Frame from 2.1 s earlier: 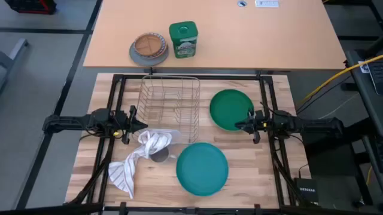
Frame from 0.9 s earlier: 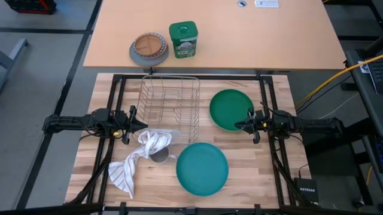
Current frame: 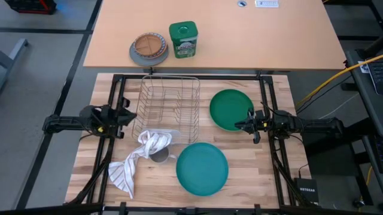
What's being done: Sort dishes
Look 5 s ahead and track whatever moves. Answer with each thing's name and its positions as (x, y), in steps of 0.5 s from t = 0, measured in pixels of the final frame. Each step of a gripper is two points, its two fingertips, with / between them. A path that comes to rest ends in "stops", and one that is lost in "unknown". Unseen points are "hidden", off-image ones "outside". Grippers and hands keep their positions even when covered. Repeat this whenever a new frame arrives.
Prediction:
robot's left gripper: (137, 114)/(137, 114) (156, 120)/(156, 120) (185, 140)/(185, 140) (186, 156)/(186, 156) (179, 168)/(176, 174) (176, 172)/(176, 176) (178, 177)/(175, 182) (179, 176)/(176, 181) (184, 174)/(181, 178) (183, 171)/(180, 174) (187, 176)/(187, 176)

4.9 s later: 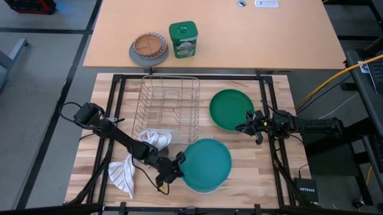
teal plate: (205, 165) (210, 156) (203, 123) (196, 90) (182, 77) (181, 77) (183, 75) (186, 77) (186, 77) (188, 79) (190, 76)
robot's left gripper: (185, 175)/(185, 176) (195, 176)/(195, 176) (204, 156)/(204, 156) (199, 116)/(199, 116) (193, 94)/(193, 94) (194, 95)/(194, 95) (196, 100)/(196, 100) (192, 101)/(192, 101) (191, 101)/(191, 101) (191, 103)/(191, 103) (191, 103)/(192, 105)
robot's right gripper: (236, 130)/(235, 128) (242, 123)/(241, 122) (252, 117)/(251, 115) (246, 120)/(246, 118) (242, 117)/(242, 115) (243, 98)/(243, 96) (230, 95)/(231, 94) (210, 94)/(212, 89) (211, 87)/(215, 82) (208, 84)/(212, 80) (210, 78)/(211, 77)

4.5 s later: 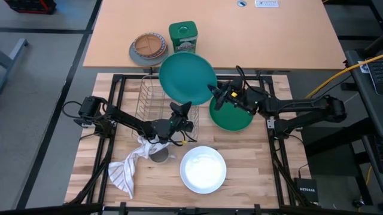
teal plate: (188, 79) (190, 76) (192, 72) (178, 76) (172, 77) (172, 80) (172, 85) (171, 86) (171, 84) stops
robot's left gripper: (191, 103)/(191, 103) (191, 103)/(192, 105) (190, 109)/(193, 113) (171, 102)/(176, 106) (153, 96)/(159, 101) (155, 100)/(161, 106) (157, 103)/(162, 109) stops
robot's right gripper: (208, 84)/(212, 80) (210, 78)/(211, 77) (214, 69)/(214, 68) (196, 71)/(196, 71) (190, 70)/(191, 69) (190, 72)/(190, 71) (186, 79)/(187, 78) (186, 80)/(189, 76) (188, 78)/(192, 73) (190, 73)/(195, 69) (186, 73)/(191, 68)

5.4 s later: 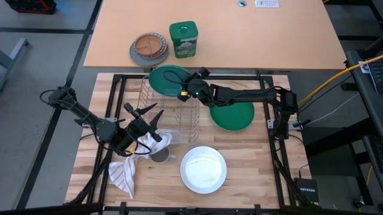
robot's left gripper: (157, 103)/(162, 109) (170, 111)/(174, 118) (186, 117)/(186, 124) stops
robot's right gripper: (183, 78)/(187, 73) (205, 78)/(209, 73) (246, 85)/(251, 81) (232, 114)/(235, 110) (224, 125)/(226, 121) (223, 129)/(225, 124) (223, 131)/(225, 127) (223, 131)/(224, 129) (222, 133)/(223, 131) (222, 135)/(223, 133) (222, 135)/(222, 135)

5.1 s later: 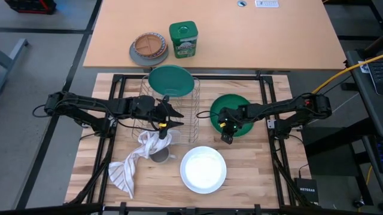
robot's right gripper: (222, 135)/(222, 135) (222, 136)/(223, 134) (222, 135)/(222, 135) (220, 134)/(220, 134) (220, 133)/(220, 133) (219, 133)/(219, 133) (224, 124)/(224, 124) (224, 129)/(224, 127) (220, 132)/(223, 127) (218, 135)/(221, 130) (219, 135)/(221, 130)

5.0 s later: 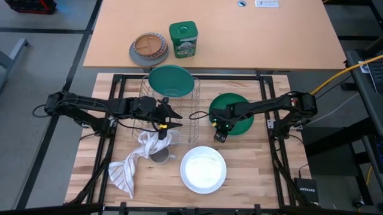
robot's left gripper: (182, 119)/(182, 125) (182, 119)/(182, 125) (182, 118)/(182, 125) (182, 118)/(182, 125) (183, 118)/(182, 125) (183, 118)/(182, 125) (191, 121)/(190, 128) (198, 123)/(197, 130) (201, 121)/(201, 128) stops
robot's right gripper: (219, 135)/(221, 130) (220, 133)/(220, 132) (222, 136)/(222, 135) (221, 134)/(221, 134) (219, 130)/(219, 130) (223, 130)/(223, 130) (219, 129)/(219, 129) (216, 128)/(216, 128) (222, 126)/(222, 126) (225, 127)/(225, 127) (225, 128)/(225, 128)

